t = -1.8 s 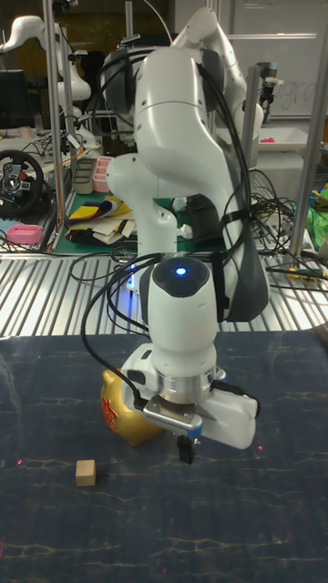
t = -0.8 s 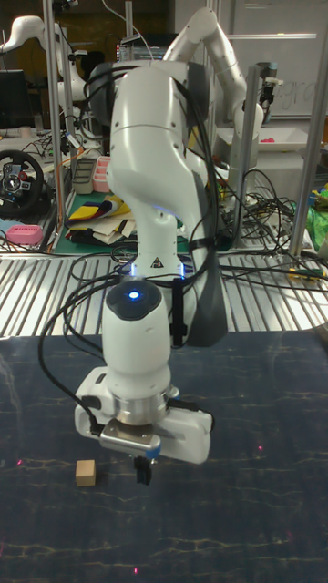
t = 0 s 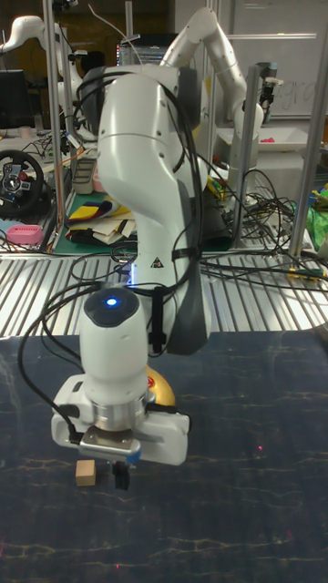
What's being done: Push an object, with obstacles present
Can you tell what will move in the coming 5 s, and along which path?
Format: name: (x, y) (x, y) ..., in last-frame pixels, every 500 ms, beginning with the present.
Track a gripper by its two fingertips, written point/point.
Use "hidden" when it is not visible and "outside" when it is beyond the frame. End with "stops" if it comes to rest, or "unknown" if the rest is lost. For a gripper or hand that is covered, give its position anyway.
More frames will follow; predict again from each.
small wooden cube: (86, 473) (86, 473) (86, 473) (86, 473) (86, 473) (86, 473) (86, 473) (86, 470) (87, 462) (89, 455) (89, 452)
robot gripper: (118, 487)/(125, 489) (107, 487)/(113, 488) (96, 486)/(102, 487) (93, 486)/(99, 487) (93, 486)/(99, 487) (92, 486)/(98, 488) (92, 486)/(97, 488) (89, 482)/(94, 484) (82, 473)/(88, 475) (76, 464)/(81, 466) (77, 461)/(83, 464)

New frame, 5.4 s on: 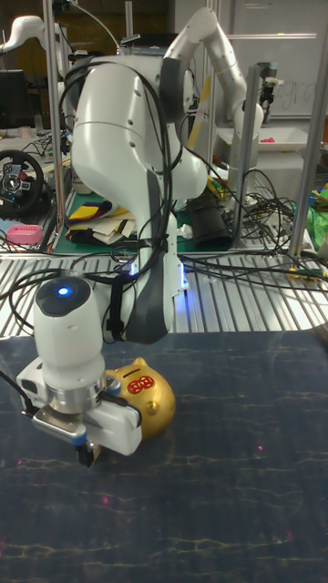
small wooden cube: (89, 452) (89, 452) (89, 452) (88, 450) (80, 441) (73, 431) stops
robot gripper: (83, 463)/(88, 466) (87, 466)/(92, 469) (92, 468)/(97, 471) (93, 465)/(98, 468) (83, 454)/(88, 457) (73, 444)/(77, 446) (63, 435)/(69, 437) (54, 427)/(61, 429) (50, 425)/(56, 426) (48, 426)/(54, 426) (46, 427)/(53, 427)

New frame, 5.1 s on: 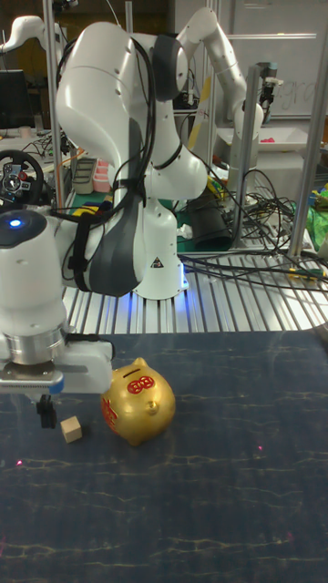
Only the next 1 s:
robot gripper: (45, 427)/(52, 427) (71, 414)/(78, 414) (96, 402)/(103, 402)

